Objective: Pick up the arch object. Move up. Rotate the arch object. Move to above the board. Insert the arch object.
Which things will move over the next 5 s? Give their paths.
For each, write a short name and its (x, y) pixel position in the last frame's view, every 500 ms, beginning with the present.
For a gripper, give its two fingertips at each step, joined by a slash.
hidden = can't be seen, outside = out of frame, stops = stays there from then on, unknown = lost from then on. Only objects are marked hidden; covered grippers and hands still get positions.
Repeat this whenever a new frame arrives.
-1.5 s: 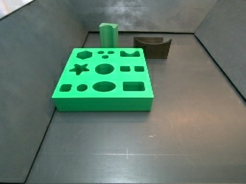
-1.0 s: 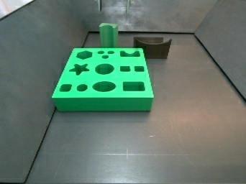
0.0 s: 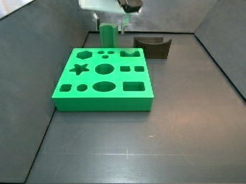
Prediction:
green arch block: (109, 38) (109, 37) (108, 37) (108, 34) (108, 24) (107, 11) (106, 1) stops
gripper: (122, 35)/(101, 32) (117, 38)/(108, 37) (116, 38)/(106, 37) (115, 35)/(106, 33) (115, 21)/(105, 20) (115, 8)/(103, 7) outside outside outside outside outside

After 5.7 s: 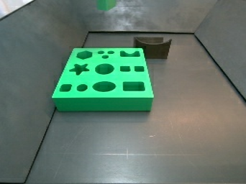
green arch block: (106, 0) (106, 0) (106, 0) (106, 2) (106, 4) (107, 18) (108, 33) (108, 38) (108, 40) stops
gripper: outside outside outside outside outside (103, 17)/(114, 17) (104, 35)/(114, 35) (99, 39)/(122, 39) (97, 22)/(122, 22) (96, 21)/(121, 19) (98, 23)/(119, 18)

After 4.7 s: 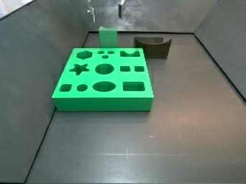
gripper: (97, 22)/(120, 19) (99, 23)/(118, 17) (103, 24)/(114, 17) (107, 25)/(111, 16) (111, 24)/(107, 17) (116, 24)/(103, 17) (119, 23)/(99, 18) (121, 21)/(97, 19) (121, 21)/(96, 20) (120, 35)/(97, 34) (113, 39)/(103, 39)

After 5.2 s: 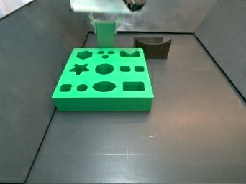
green arch block: (105, 35) (102, 17) (100, 5) hidden hidden hidden hidden hidden (121, 7) (125, 23) (129, 32)
gripper: (112, 33)/(101, 33) (109, 13)/(97, 13) outside outside outside outside outside outside (130, 1)/(114, 1) (132, 20)/(118, 21) (136, 29)/(123, 29)

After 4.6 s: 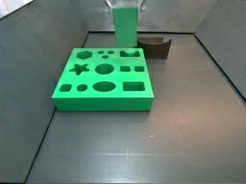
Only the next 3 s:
green arch block: (126, 26) (130, 33) (130, 37) (128, 37) (129, 40) (130, 46) (129, 52)
gripper: (134, 23)/(121, 24) (137, 30)/(124, 31) (139, 35)/(126, 36) (133, 35)/(120, 36) (137, 36)/(125, 37) (137, 45)/(125, 46) (136, 51)/(124, 51)

